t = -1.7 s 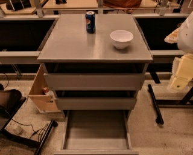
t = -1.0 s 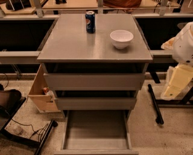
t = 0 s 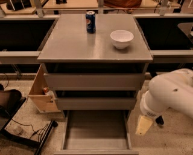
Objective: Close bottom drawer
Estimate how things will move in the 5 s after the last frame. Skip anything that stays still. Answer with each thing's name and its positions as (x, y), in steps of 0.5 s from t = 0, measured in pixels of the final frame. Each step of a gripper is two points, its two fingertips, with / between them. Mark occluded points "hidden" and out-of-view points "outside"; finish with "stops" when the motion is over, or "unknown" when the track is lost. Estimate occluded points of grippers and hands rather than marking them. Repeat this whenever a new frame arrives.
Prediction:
robot gripper: (138, 134)/(143, 96) (135, 141)/(139, 107) (134, 142)/(138, 111) (132, 143)/(135, 114) (125, 148)/(127, 123) (124, 153)/(127, 131) (123, 154)/(125, 136) (123, 154)/(124, 138) outside outside outside

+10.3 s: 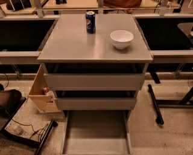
grey bottom drawer: (96, 135) (96, 135) (96, 135) (96, 133) (96, 130) (96, 125) (96, 121) (96, 119) (96, 117) (96, 115) (96, 114)
robot gripper: outside outside outside outside (116, 154)/(116, 154) (115, 153)/(116, 150) (115, 146)/(115, 144) (112, 138)/(113, 136) (112, 136)/(113, 134) (112, 134)/(112, 132) (110, 133)/(111, 131)

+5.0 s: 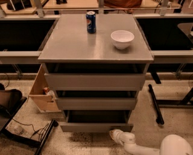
grey bottom drawer: (96, 114) (96, 113) (96, 112) (96, 110) (96, 109) (96, 109) (96, 109) (96, 109) (96, 107) stops
robot gripper: (110, 133)/(111, 131) (110, 132)/(110, 130) (109, 130)/(109, 128) (109, 128)/(109, 126) (109, 126)/(109, 124) (109, 126)/(109, 124) (109, 126)/(109, 124) (110, 133)/(108, 122) (112, 139)/(107, 118) (111, 134)/(107, 120) (109, 129)/(108, 124)

